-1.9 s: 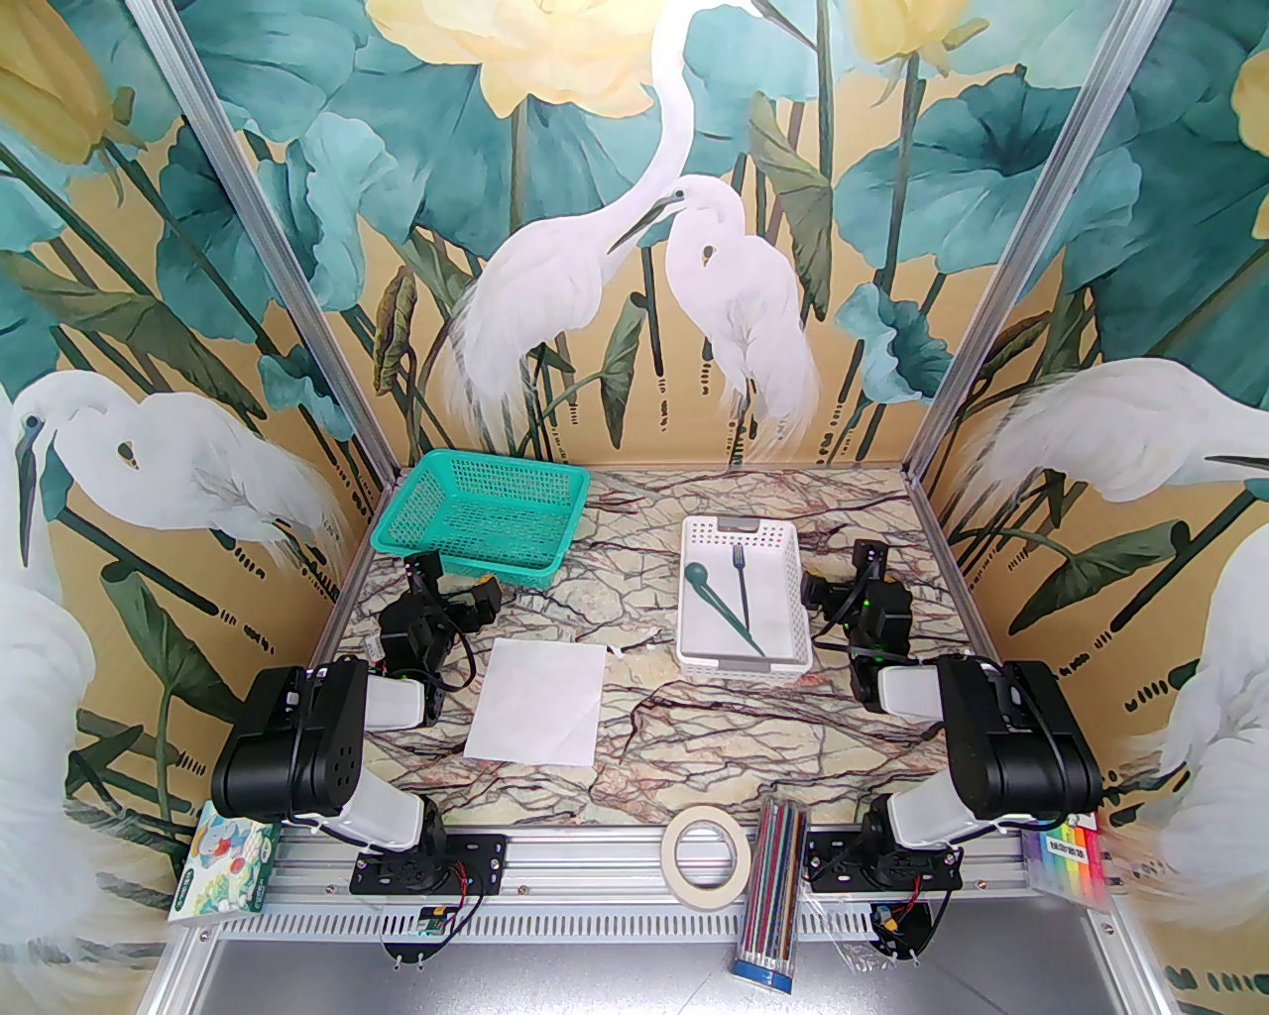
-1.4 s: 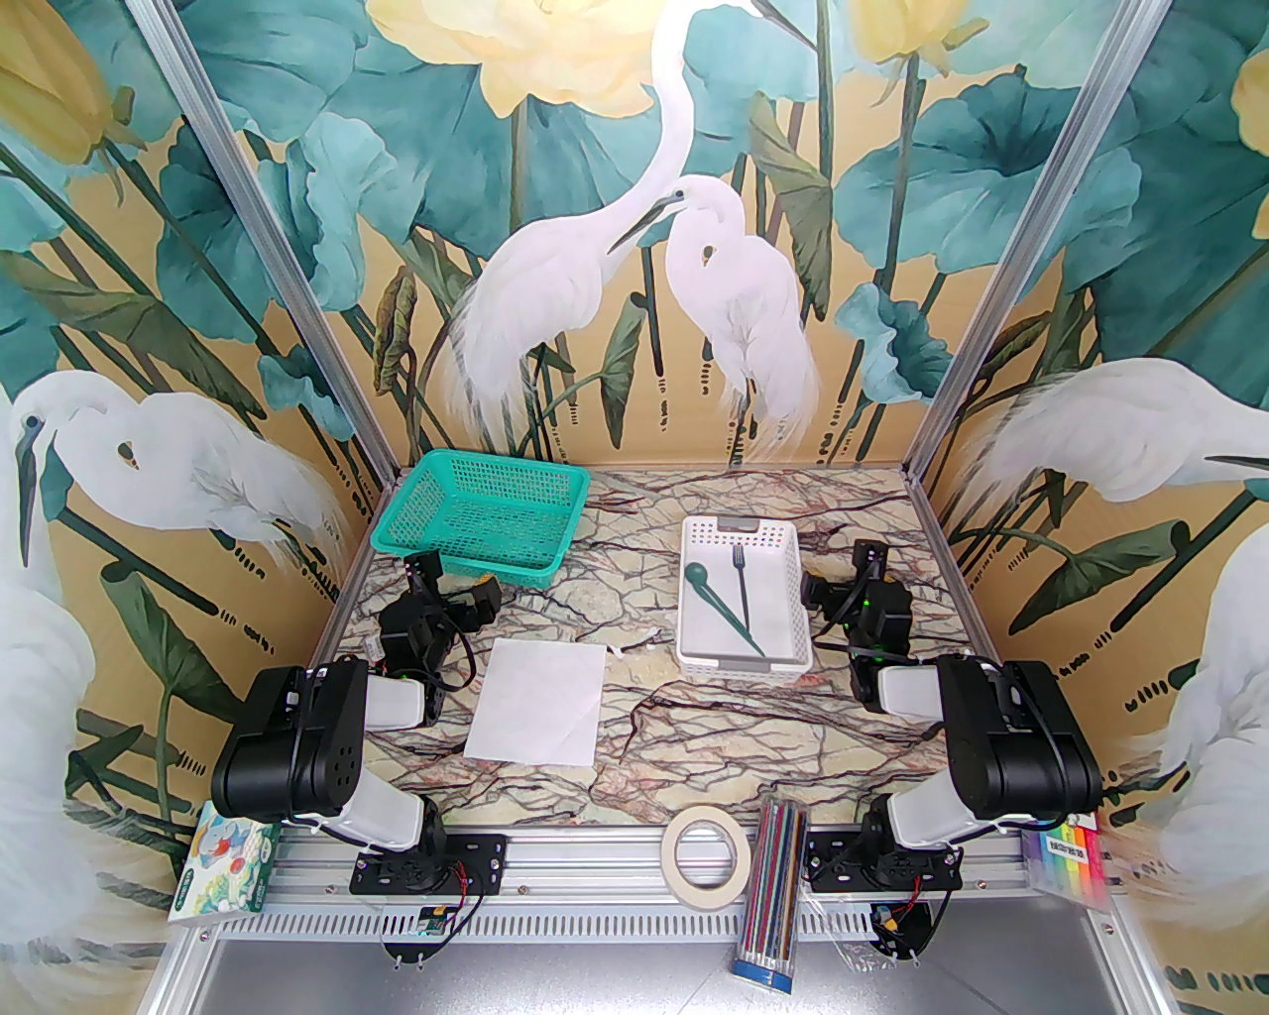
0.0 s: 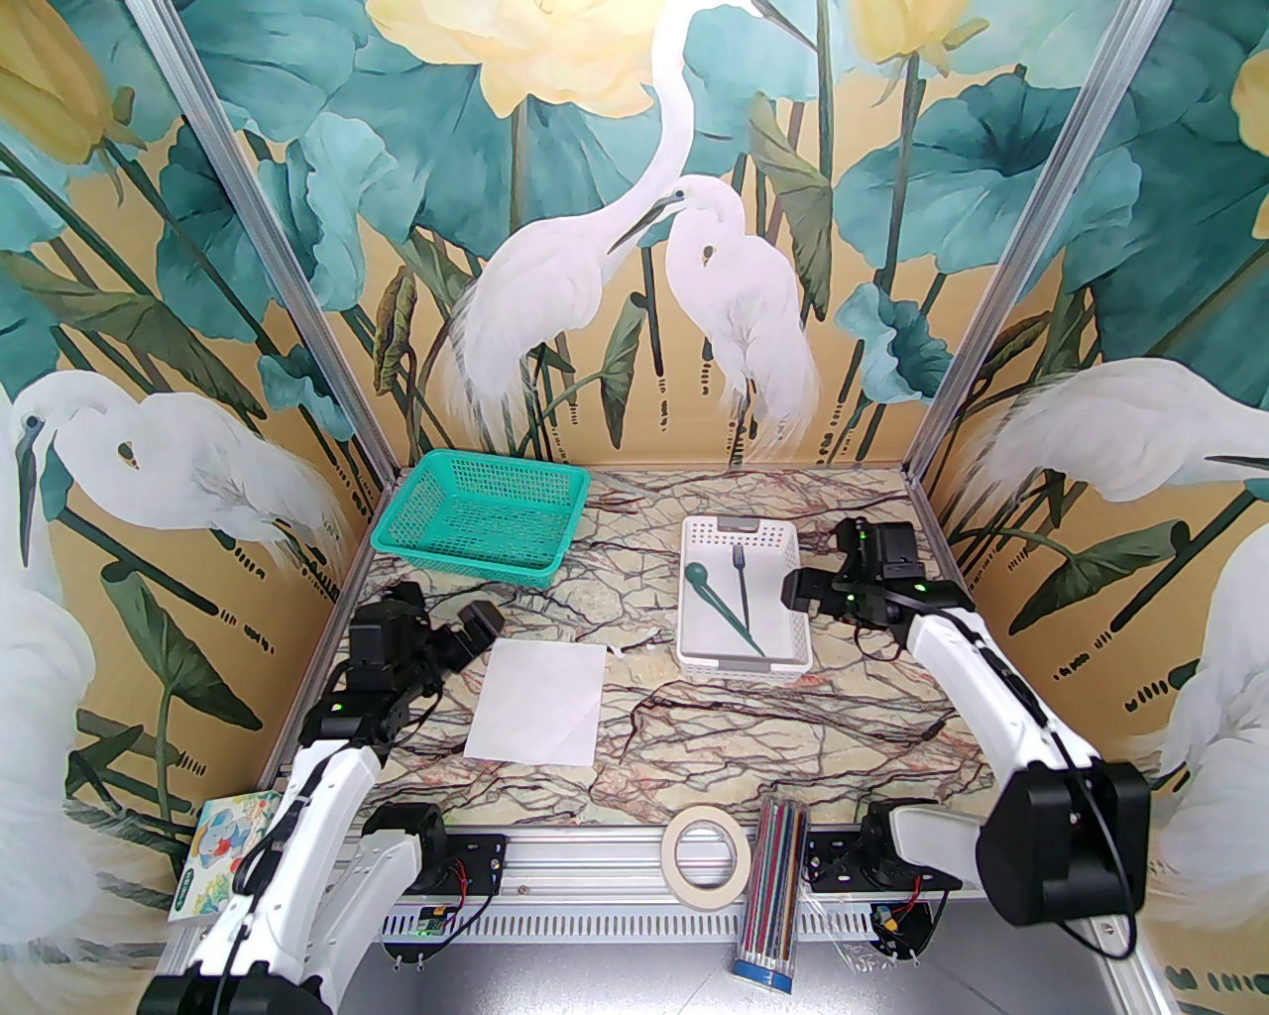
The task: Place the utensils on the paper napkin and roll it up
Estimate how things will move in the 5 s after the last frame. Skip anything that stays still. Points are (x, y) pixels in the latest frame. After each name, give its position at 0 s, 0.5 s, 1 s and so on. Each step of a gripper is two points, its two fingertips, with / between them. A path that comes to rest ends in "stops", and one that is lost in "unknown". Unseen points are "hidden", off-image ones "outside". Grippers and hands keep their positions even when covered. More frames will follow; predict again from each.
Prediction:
white paper napkin: (537, 702) (537, 702) (537, 702) (569, 698) (603, 691) (630, 681) (656, 670) stops
white plastic basket: (744, 597) (744, 597) (744, 597) (768, 592) (792, 588) (805, 586) (817, 585) stops
gray fork: (742, 583) (742, 583) (742, 583) (767, 578) (792, 575) (807, 574) (823, 573) stops
green spoon: (716, 599) (716, 599) (716, 599) (741, 594) (765, 589) (780, 586) (795, 583) stops
green knife: (730, 619) (730, 619) (730, 619) (753, 613) (777, 608) (791, 606) (805, 605) stops
left gripper: (476, 638)/(422, 630) (477, 680)/(443, 670) (478, 722)/(463, 710) (513, 707)/(502, 696) (554, 682)/(544, 672) (590, 657)/(580, 647) (627, 632)/(617, 622) (601, 579)/(563, 555) (539, 576)/(511, 556) (478, 573)/(458, 557) (478, 577)/(476, 565)
right gripper: (795, 597)/(839, 575) (794, 595)/(828, 579) (793, 593)/(816, 582) (820, 590)/(835, 584) (846, 587)/(857, 583) (859, 582)/(874, 577) (872, 577)/(890, 571) (851, 547)/(888, 533) (821, 555)/(862, 536) (791, 563)/(835, 539) (791, 563)/(835, 539)

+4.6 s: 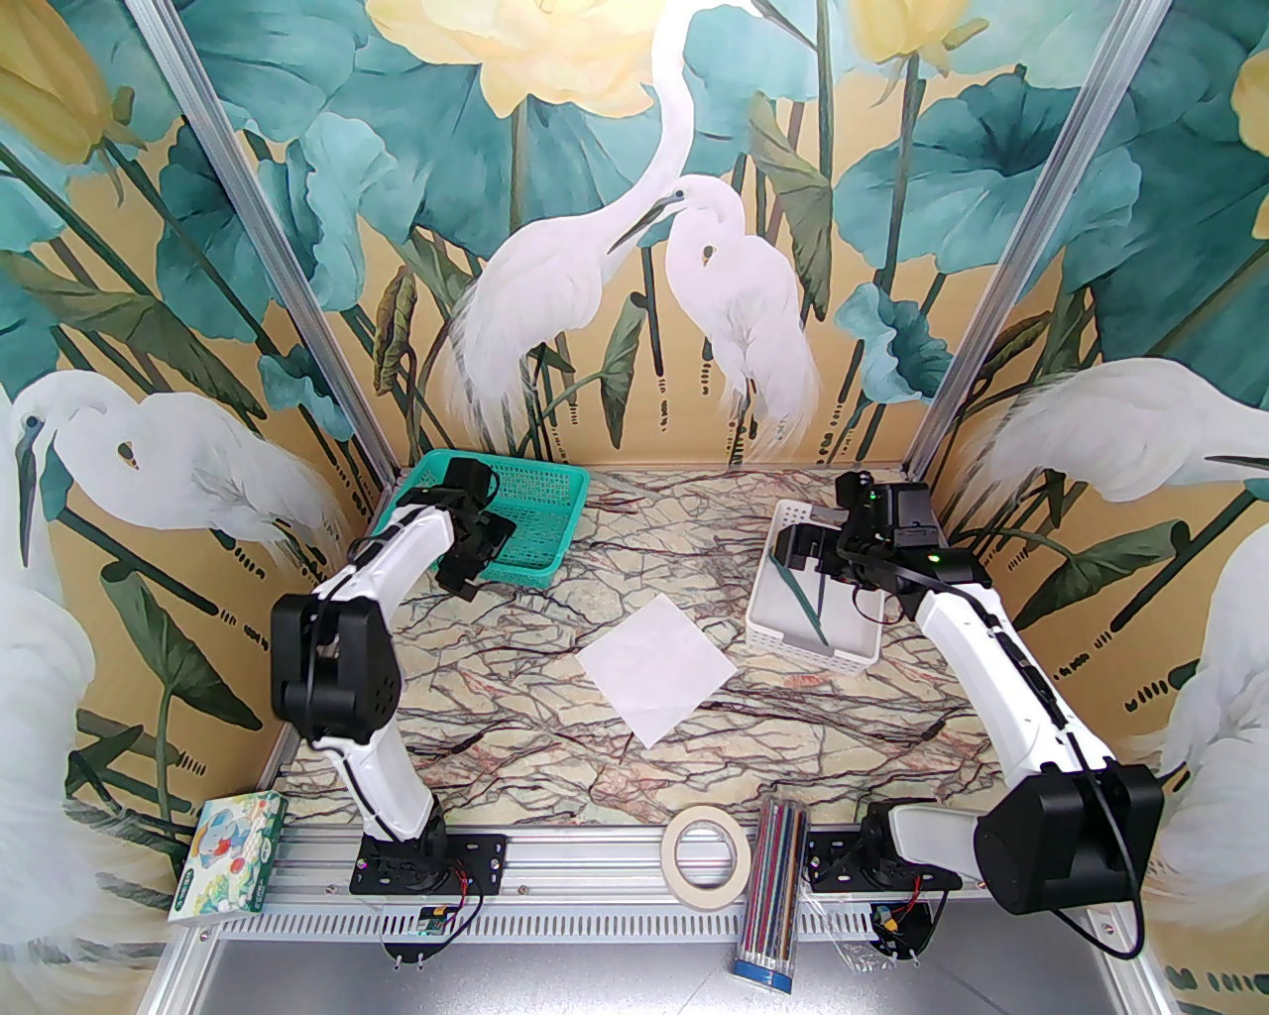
teal plastic basket: (482, 517) (485, 517) (500, 517) (504, 523) (525, 533) (494, 539) (502, 553) (502, 553) (502, 553) (502, 553) (492, 548)
left gripper: (482, 575)/(466, 555) (478, 576)/(476, 565) (478, 573)/(478, 563) (458, 569)/(462, 561) (444, 561)/(450, 557) (408, 557)/(417, 552) (417, 569)/(419, 548) (418, 549)/(385, 523) (531, 573)/(488, 541) (609, 611)/(571, 587) (595, 611)/(563, 590)

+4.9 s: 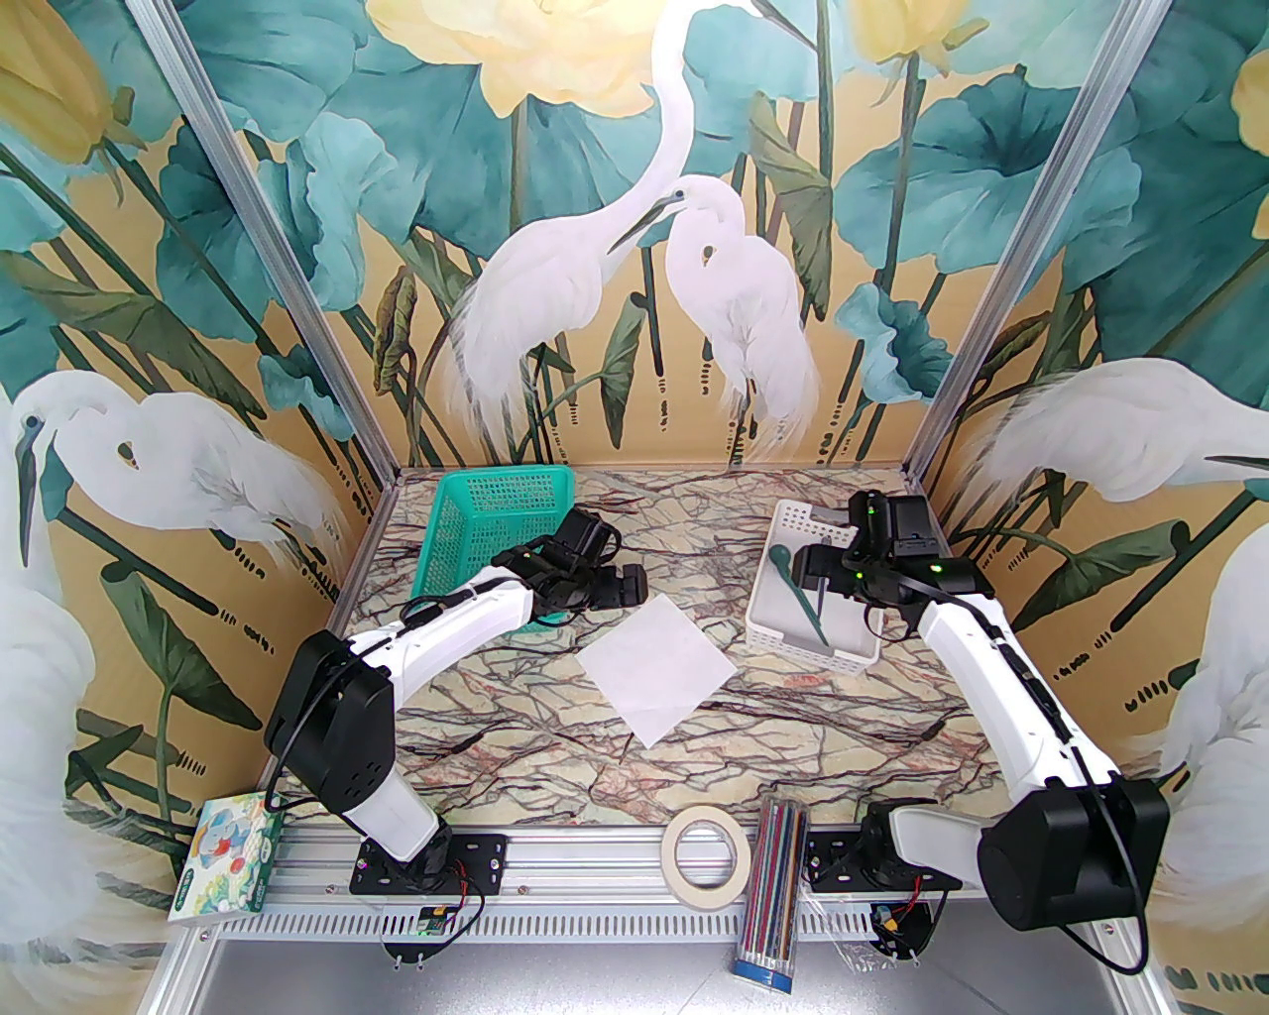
gray fork: (823, 573) (823, 573) (823, 573) (823, 573) (823, 573) (823, 573) (823, 573) (823, 573) (825, 573) (829, 555) (781, 547)
left gripper: (603, 611)/(569, 589) (565, 615)/(539, 593) (589, 619)/(551, 589) (594, 656)/(562, 628) (581, 672)/(564, 654) (581, 674)/(569, 660) (581, 674)/(569, 660) (581, 674)/(569, 660) (581, 674)/(569, 660) (597, 646)/(565, 619) (597, 622)/(545, 593)
right gripper: (807, 581)/(851, 557) (809, 589)/(851, 565) (813, 587)/(851, 565) (809, 578)/(844, 563) (810, 574)/(840, 567) (814, 577)/(836, 574) (817, 580)/(833, 578) (819, 582)/(830, 582) (821, 585)/(829, 585) (825, 565)/(833, 565) (777, 559)/(787, 559)

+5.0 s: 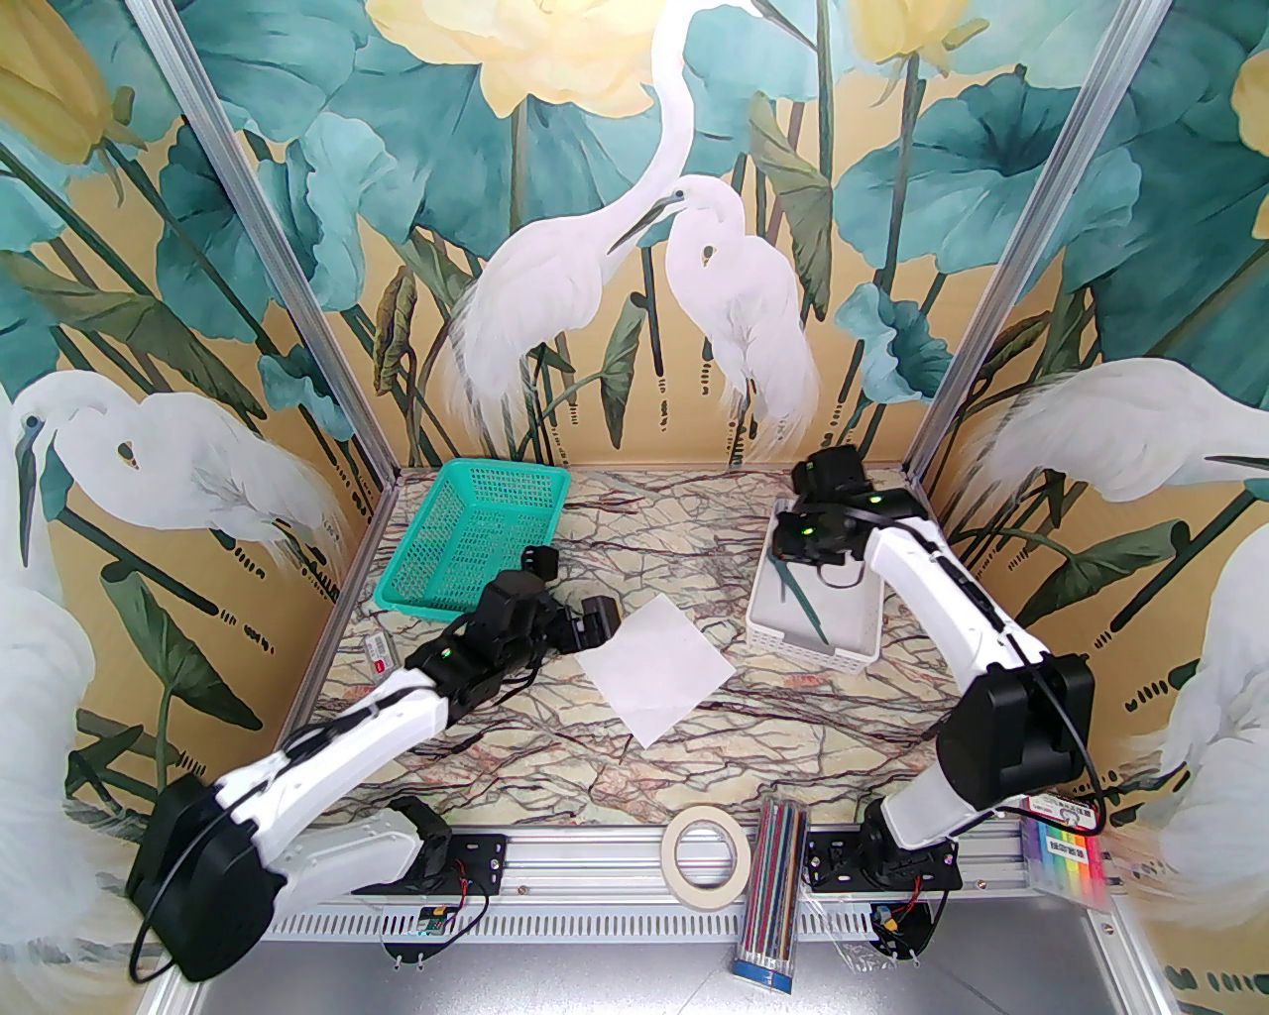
gray fork: (781, 547) (688, 581) (656, 619) (658, 632) (658, 646) stops
left gripper: (597, 622)/(545, 593) (557, 622)/(502, 613) stops
right gripper: (777, 559)/(787, 559) (684, 593)/(694, 593) (652, 626)/(662, 626) (654, 640)/(664, 640) (654, 654)/(664, 654) (651, 658)/(661, 658) (647, 659)/(664, 659) (638, 646)/(672, 642) (643, 628)/(687, 613) (695, 602)/(742, 580) (749, 584)/(794, 562)

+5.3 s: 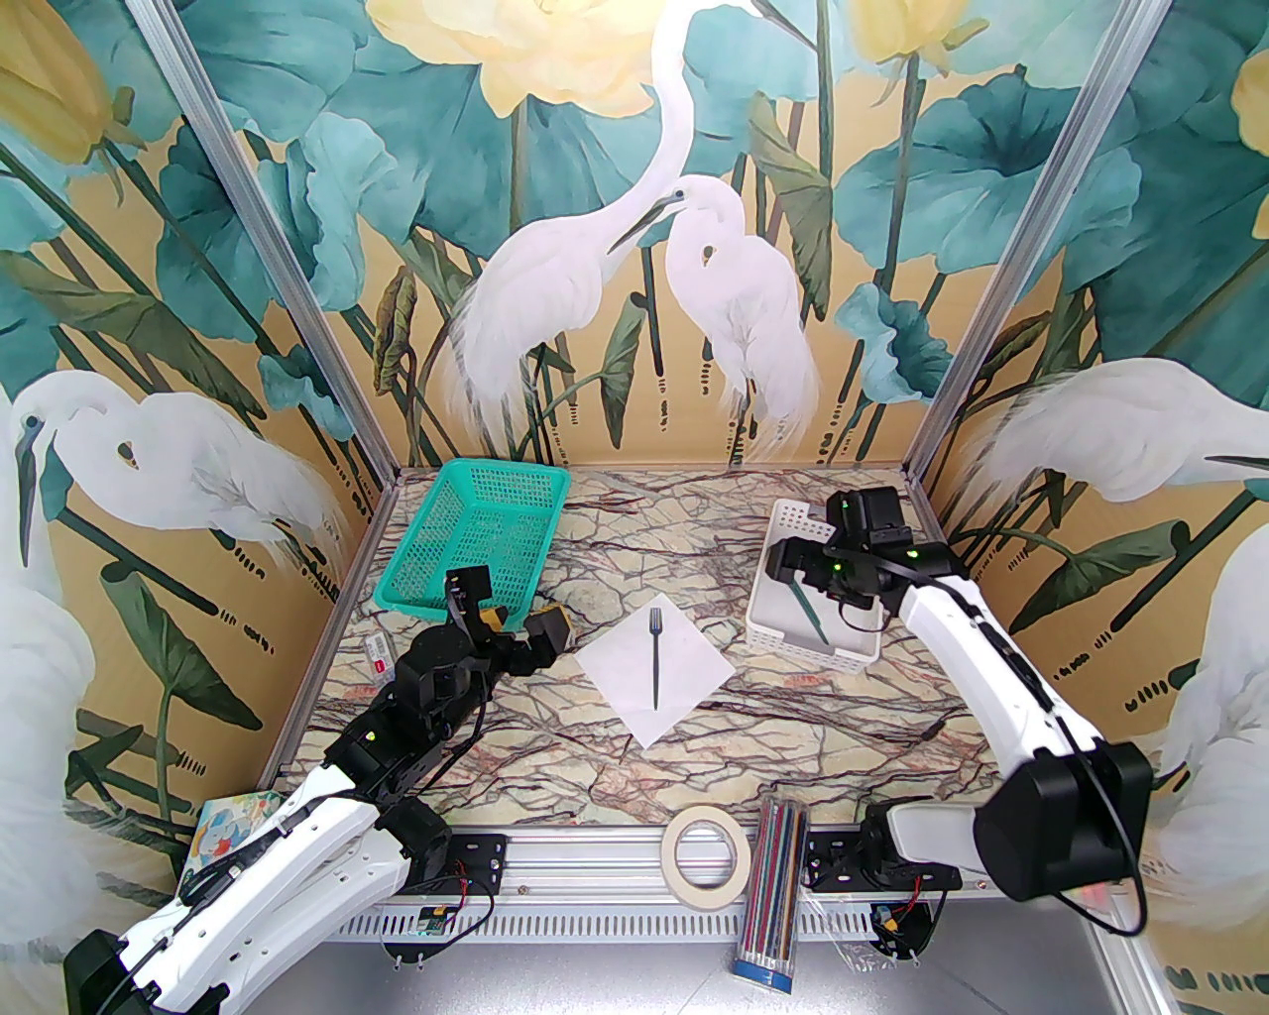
right gripper: (779, 575)/(823, 553) (793, 572)/(827, 561) (796, 583)/(822, 576) (798, 591)/(819, 585) (798, 593)/(818, 588) (798, 595)/(818, 591) (797, 601)/(820, 599) stops

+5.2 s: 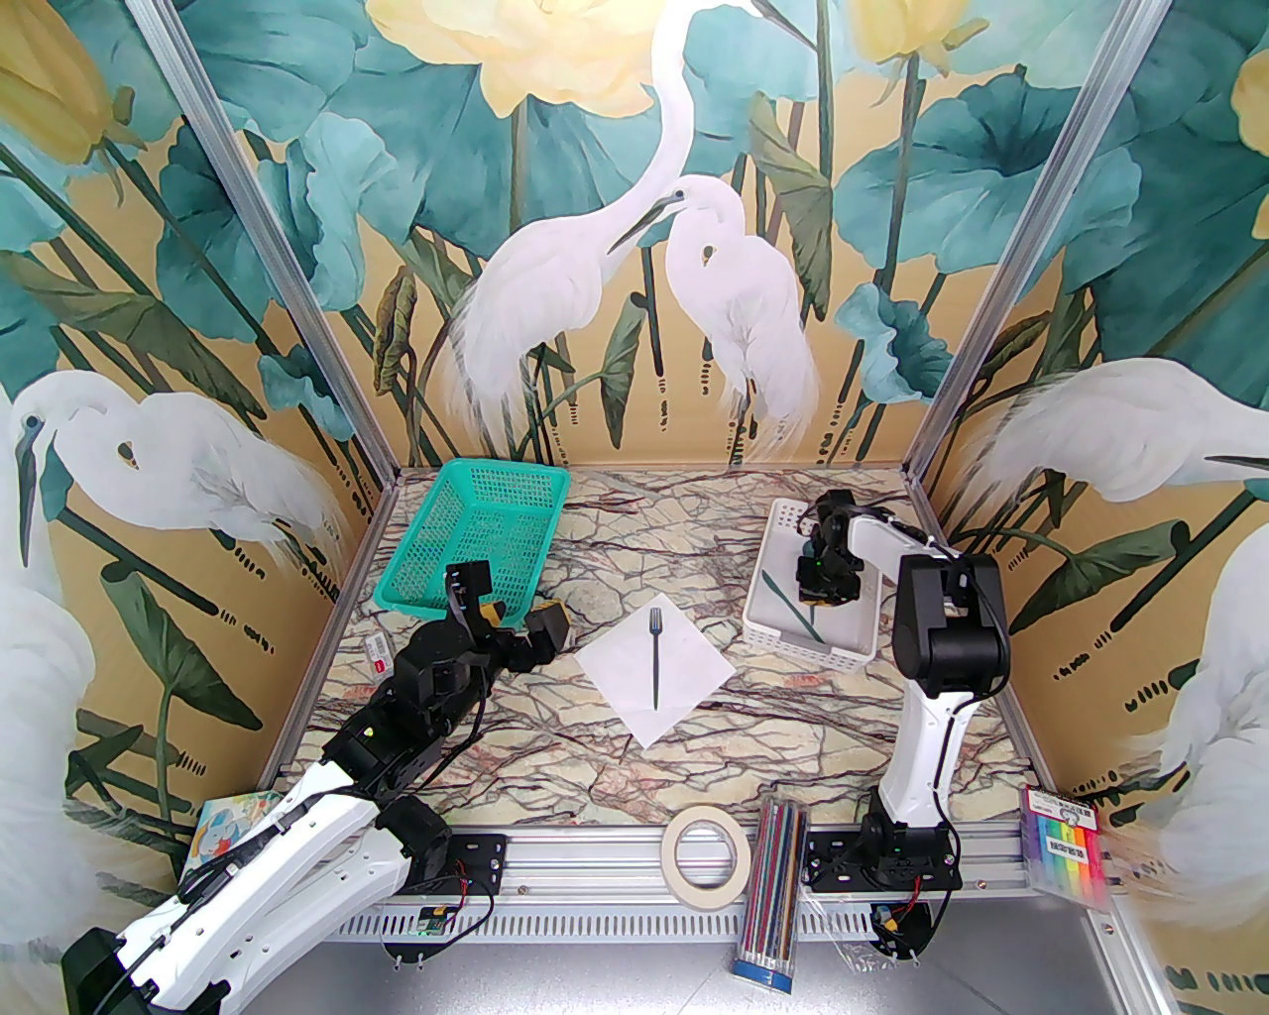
green spoon: (813, 579) (817, 572) (817, 561) (786, 553) (739, 568) (699, 603) (683, 627) (675, 642) (666, 656) stops
right gripper: (807, 603)/(817, 603) (812, 599)/(822, 599) (813, 592)/(821, 592) (782, 588)/(791, 588) (736, 605)/(746, 605) (697, 637)/(706, 637) (681, 658)/(689, 658) (671, 670)/(681, 670) (662, 682)/(672, 682) (663, 678)/(679, 677) (664, 674)/(684, 672)

